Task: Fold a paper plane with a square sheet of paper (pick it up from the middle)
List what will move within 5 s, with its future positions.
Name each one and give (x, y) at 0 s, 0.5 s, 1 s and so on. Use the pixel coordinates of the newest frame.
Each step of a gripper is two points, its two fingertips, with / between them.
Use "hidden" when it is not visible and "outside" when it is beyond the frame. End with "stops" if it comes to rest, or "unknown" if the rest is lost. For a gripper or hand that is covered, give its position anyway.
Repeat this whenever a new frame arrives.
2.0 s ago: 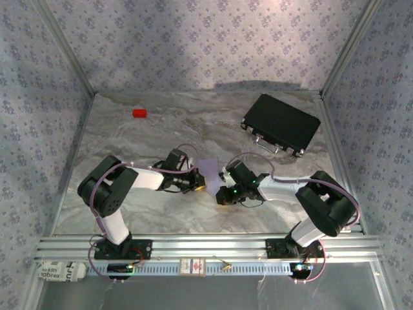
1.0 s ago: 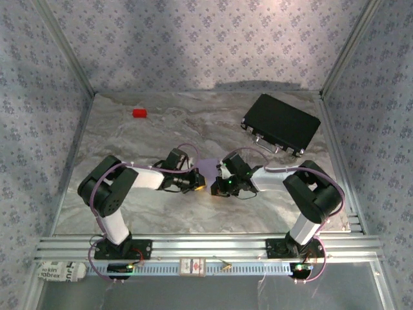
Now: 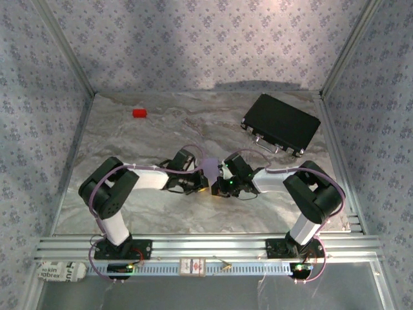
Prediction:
robot's left gripper: (208, 186)/(208, 186) (200, 179)/(200, 179) (194, 177)/(194, 177) (201, 178)/(202, 178) (202, 182)/(202, 182) (202, 182)/(202, 182) (202, 182)/(202, 182) (201, 184)/(201, 184) (198, 182)/(200, 181) (191, 176)/(195, 173) (190, 177)/(194, 174)
robot's right gripper: (212, 194)/(212, 194) (212, 194)/(212, 194) (212, 193)/(212, 193) (212, 193)/(212, 193) (210, 191)/(210, 191) (206, 191)/(206, 191) (218, 201)/(218, 201) (225, 189)/(229, 190) (224, 182)/(233, 183) (216, 182)/(223, 182) (213, 178)/(219, 179)

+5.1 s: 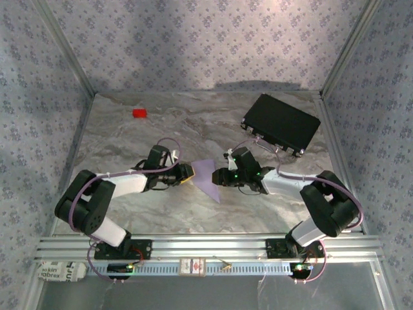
robot's left gripper: (190, 176)/(194, 173) (190, 176)/(194, 173) (190, 174)/(197, 169) (189, 174)/(196, 168) (187, 174)/(193, 168) (187, 174)/(194, 167) (189, 172)/(195, 164) (195, 170)/(200, 163) (202, 165)/(202, 165) (200, 170)/(200, 170) (199, 172)/(201, 169)
robot's right gripper: (212, 179)/(218, 179) (213, 179)/(215, 179) (215, 177)/(215, 177) (212, 176)/(217, 177) (209, 176)/(212, 177) (212, 175)/(212, 175) (214, 174)/(214, 174) (215, 174)/(215, 174) (216, 174)/(217, 174) (224, 171)/(232, 171) (229, 173)/(238, 171)

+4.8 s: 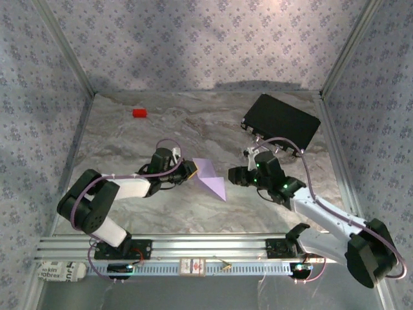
robot's right gripper: (229, 172)/(238, 171) (221, 190)/(230, 185) (217, 196)/(224, 189) (212, 193)/(219, 186) (213, 190)/(217, 187) (214, 189)/(216, 186) (213, 188)/(214, 187) (212, 189)/(213, 188) stops

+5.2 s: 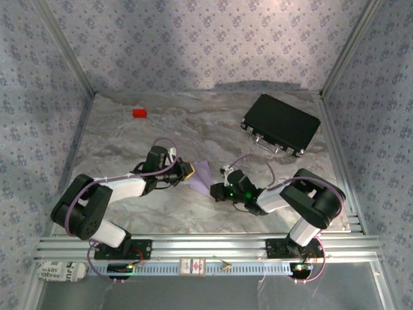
robot's left gripper: (194, 171)/(194, 170) (205, 169)/(205, 169) (206, 171)/(206, 171) (206, 172)/(207, 171) (202, 172)/(204, 170) (197, 172)/(200, 170) (199, 174)/(201, 173) (200, 176)/(201, 174) (200, 175)/(202, 174) (201, 172)/(202, 170) (202, 171)/(203, 170)

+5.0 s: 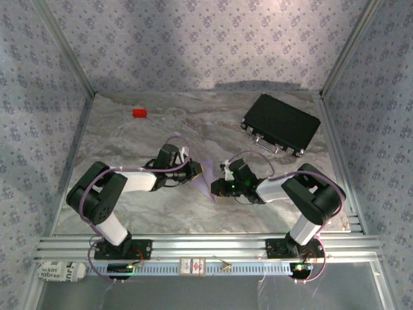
robot's right gripper: (210, 189)/(211, 189) (210, 189)/(211, 189) (210, 189)/(211, 189) (210, 189)/(211, 189) (210, 189)/(211, 189) (210, 188)/(211, 189) (209, 189)/(210, 189) (211, 193)/(211, 193) (212, 197)/(213, 197) (213, 199)/(213, 199) (213, 198)/(216, 199)

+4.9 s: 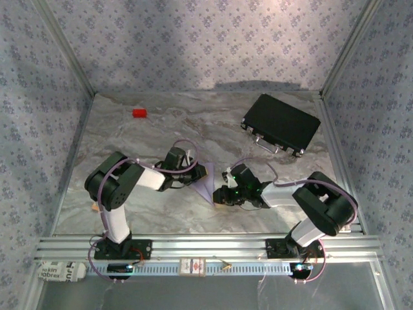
robot's right gripper: (212, 199)/(215, 200) (212, 194)/(215, 194) (212, 197)/(213, 197) (212, 198)/(214, 198) (214, 199)/(214, 199) (214, 202)/(215, 202) (215, 203)/(216, 204) (214, 188)/(218, 189) (204, 187)/(205, 187) (205, 193)/(206, 193) (205, 195)/(206, 195)

